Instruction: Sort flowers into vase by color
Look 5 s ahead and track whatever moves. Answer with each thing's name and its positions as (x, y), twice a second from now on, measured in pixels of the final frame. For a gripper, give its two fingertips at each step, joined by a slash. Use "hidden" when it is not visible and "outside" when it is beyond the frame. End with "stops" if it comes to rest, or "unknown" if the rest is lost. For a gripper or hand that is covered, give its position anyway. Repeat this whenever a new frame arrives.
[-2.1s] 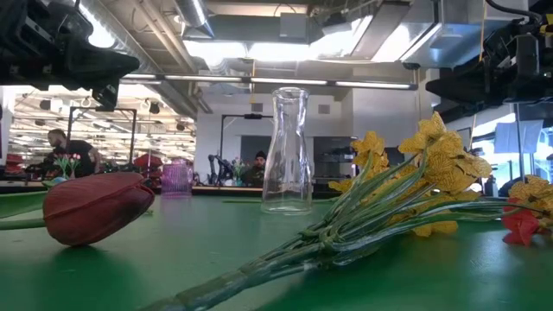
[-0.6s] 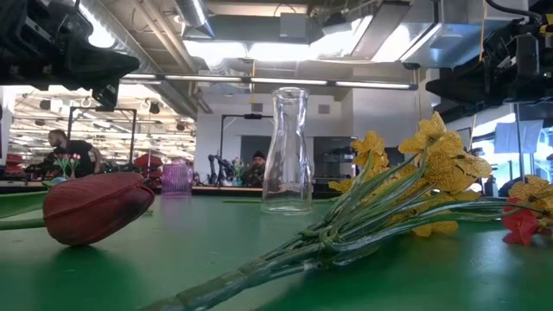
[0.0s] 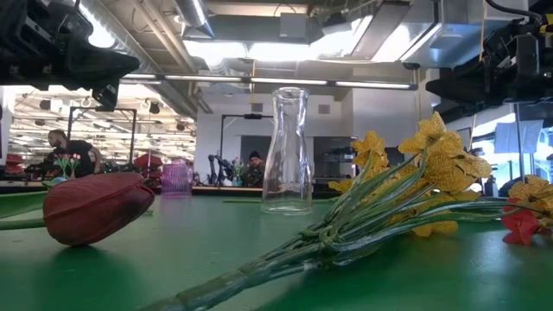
robot's right gripper: (427, 88)/(427, 88) (427, 88)/(427, 88) (427, 88)/(427, 88) (427, 84)/(427, 84) (424, 69)/(424, 70) (425, 119)/(425, 120) (414, 139)/(421, 139) (390, 123)/(392, 129) (446, 135)/(439, 141) (503, 177)/(487, 177) (517, 226)/(501, 220)

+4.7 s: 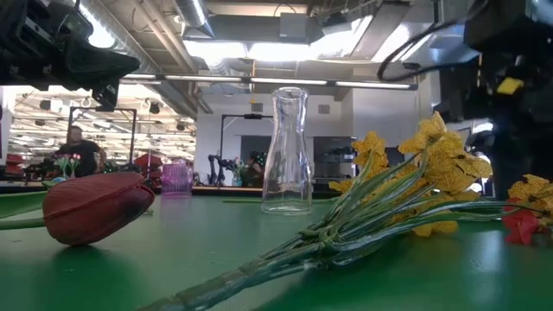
yellow flower bunch: (434, 185) (430, 182) (385, 54) hidden (298, 2) (294, 14) (281, 51) (276, 58) stops
robot's right gripper: (519, 209)/(499, 205) (496, 208)/(493, 207) (408, 86)/(409, 86) outside (297, 1)/(297, 3) (292, 21)/(292, 23) (291, 26)/(291, 44) (328, 21)/(326, 45) (387, 85)/(405, 93) (414, 164)/(439, 161) (407, 204)/(430, 202)

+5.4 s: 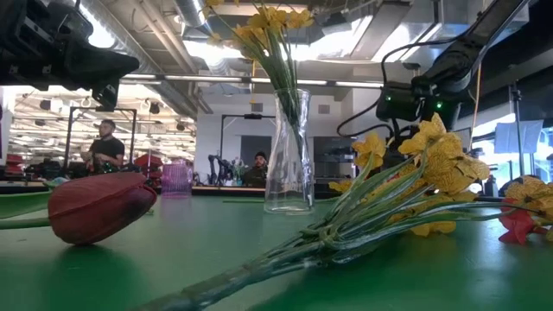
red flower bunch: (413, 187) (394, 102) (374, 16) (370, 8) (371, 0) hidden hidden hidden hidden hidden hidden
robot's left gripper: (135, 62)/(135, 62) (135, 62)/(135, 62) (137, 61)/(137, 61) outside outside outside outside outside outside outside outside
robot's right gripper: (417, 204)/(424, 203) (436, 156)/(437, 156) (384, 33)/(384, 34) outside outside outside outside outside outside outside outside

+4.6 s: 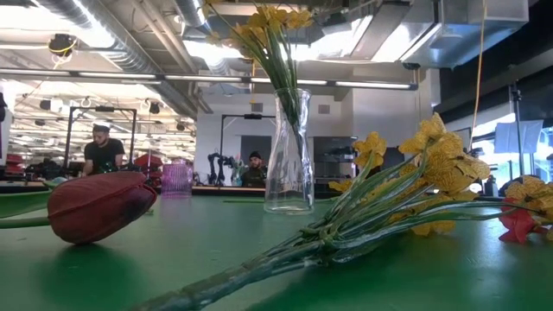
red flower bunch: hidden hidden (198, 30) (191, 53) (187, 69) (193, 90) (205, 110) (210, 111) stops
robot's left gripper: outside outside (189, 54)/(189, 54) (184, 78)/(184, 78) (184, 87)/(184, 87) (174, 96)/(181, 94) (163, 85)/(174, 81) (128, 106)/(143, 95) (52, 152)/(78, 145) (45, 168)/(76, 164) (52, 182)/(83, 182)
robot's right gripper: outside outside outside/(334, 2) outside/(370, 7) (375, 3)/(372, 17) (375, 3)/(372, 17) (375, 3)/(372, 17) (375, 8)/(373, 21) (376, 13)/(373, 25) (376, 15)/(374, 27) (378, 18)/(375, 29)

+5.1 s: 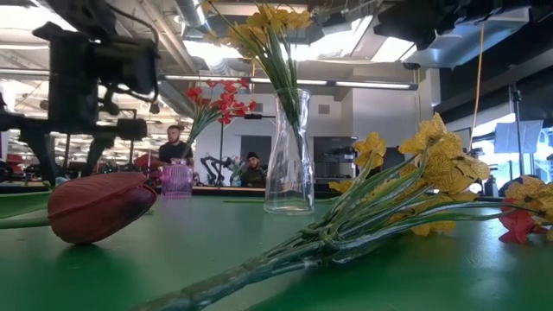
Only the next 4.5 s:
blue flower with green leaves: (76, 187) hidden (168, 98) hidden hidden hidden hidden hidden hidden hidden
robot's left gripper: (55, 185)/(85, 185) (80, 195)/(82, 195) (150, 134)/(150, 134) outside outside outside outside outside outside outside
robot's right gripper: (378, 19)/(375, 30) (379, 21)/(375, 33) (379, 21)/(375, 32) outside/(372, 12) outside outside outside outside outside outside

